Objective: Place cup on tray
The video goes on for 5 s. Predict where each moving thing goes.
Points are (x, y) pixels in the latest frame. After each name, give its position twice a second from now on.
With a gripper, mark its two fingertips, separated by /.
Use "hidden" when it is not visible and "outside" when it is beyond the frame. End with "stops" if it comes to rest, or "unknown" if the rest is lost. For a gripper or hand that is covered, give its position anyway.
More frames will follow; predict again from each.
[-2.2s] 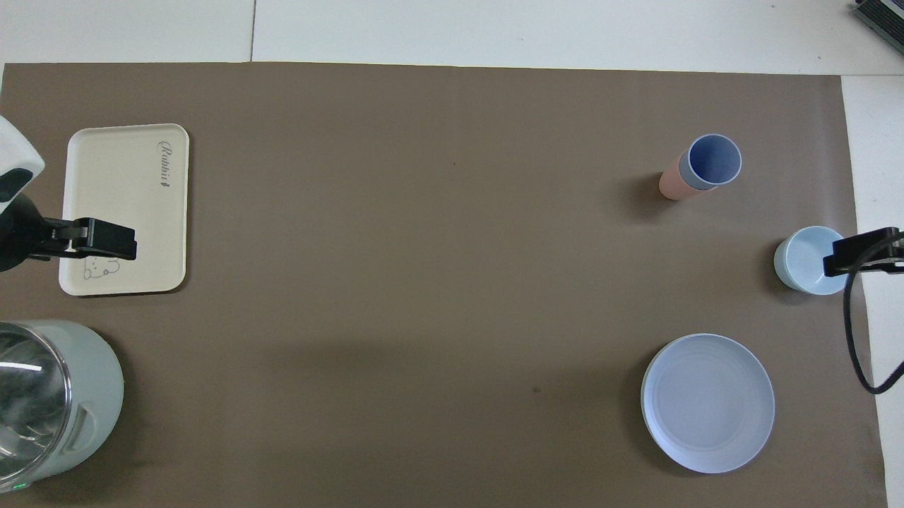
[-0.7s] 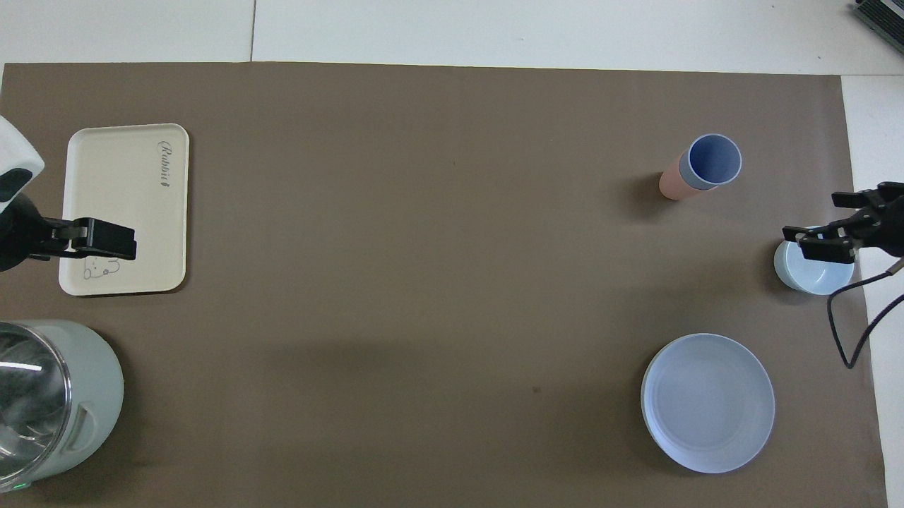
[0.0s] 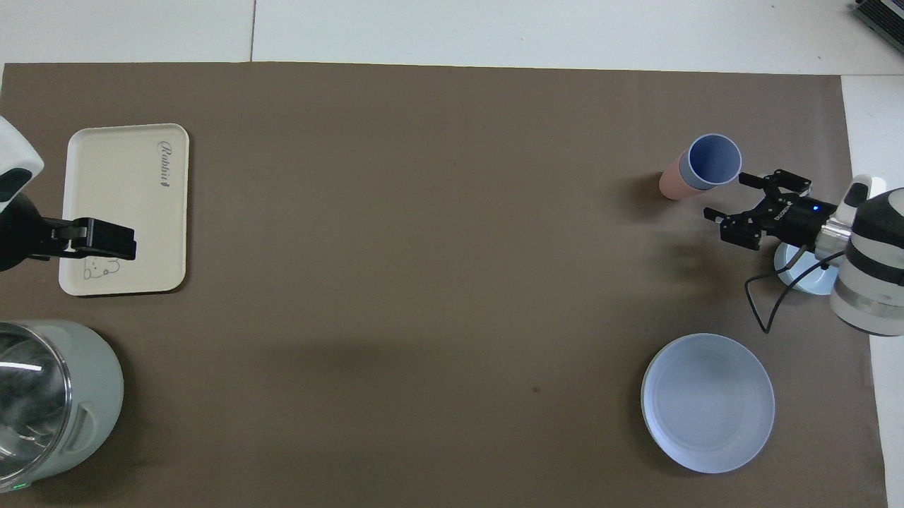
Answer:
blue ribbed cup: (705, 165) (705, 165) (704, 165) (703, 164) (702, 162) (702, 158) (701, 129) (628, 150) (547, 175) (531, 183) (523, 188)
pink cup: (692, 175) (692, 175) (691, 175) (690, 174) (689, 172) (689, 168) (691, 148) (629, 172) (560, 201) (548, 208) (543, 211)
robot's left gripper: (128, 249)/(47, 251) (128, 249)/(47, 251) (126, 249)/(45, 251) (131, 250)/(50, 252) (141, 254)/(62, 249) (140, 254)/(61, 248) (148, 242)/(70, 239) (160, 245)/(82, 240) (231, 247)/(160, 247) (332, 174)/(286, 213) (441, 165)/(403, 209)
robot's right gripper: (737, 178)/(705, 210) (718, 173)/(689, 206) (707, 167)/(677, 198) (703, 162)/(673, 194) (705, 155)/(675, 188) (701, 152)/(674, 181) (702, 129)/(671, 158) (661, 136)/(621, 169) (578, 177)/(534, 215) (566, 184)/(522, 227) (560, 186)/(518, 230)

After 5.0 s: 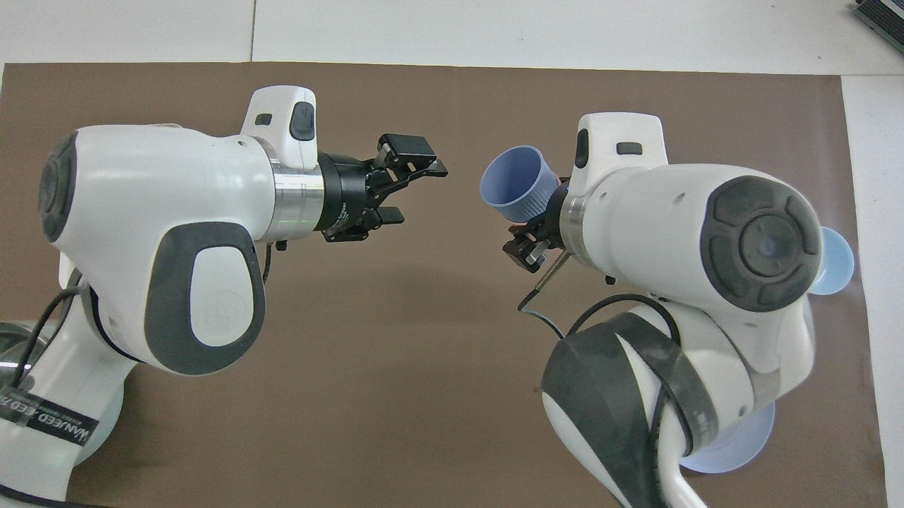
blue ribbed cup: (524, 188) (513, 196) (513, 196) (467, 157) (342, 126) (183, 139) (77, 170) (79, 177) (86, 178) (92, 178) (98, 179)
pink cup: (544, 210) (534, 216) (534, 216) (536, 214) (574, 185) (645, 139) (699, 135) (700, 145) (698, 162) stops
robot's left gripper: (438, 166)/(399, 211) (485, 178)/(456, 210) (490, 206)/(486, 210) (464, 182)/(459, 186) (304, 112)/(300, 116) (149, 141)/(144, 142) (39, 169)/(34, 169) (54, 179)/(50, 179) (67, 183)/(63, 184) (65, 179)/(60, 181) (77, 172)/(39, 184)
robot's right gripper: (561, 186)/(519, 229) (549, 192)/(506, 236) (550, 192)/(508, 236) (551, 192)/(508, 236) (593, 163)/(546, 202) (671, 121)/(627, 151) (713, 118)/(680, 144) (712, 129)/(682, 157) (709, 151)/(683, 180) (725, 141)/(693, 174) (783, 144)/(744, 176)

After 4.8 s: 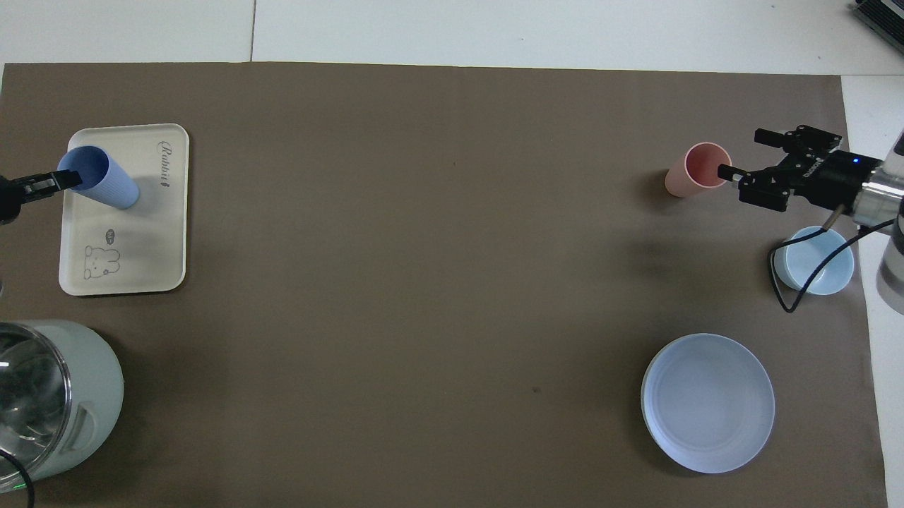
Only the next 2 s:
robot's left gripper: (73, 176)/(50, 183) (80, 164)/(33, 178) (73, 169)/(25, 183) (121, 204)/(52, 199) (101, 246)/(15, 239)
robot's right gripper: (755, 135)/(720, 168) (805, 162)/(755, 187) (816, 212)/(752, 213) outside/(839, 241) outside/(833, 248)

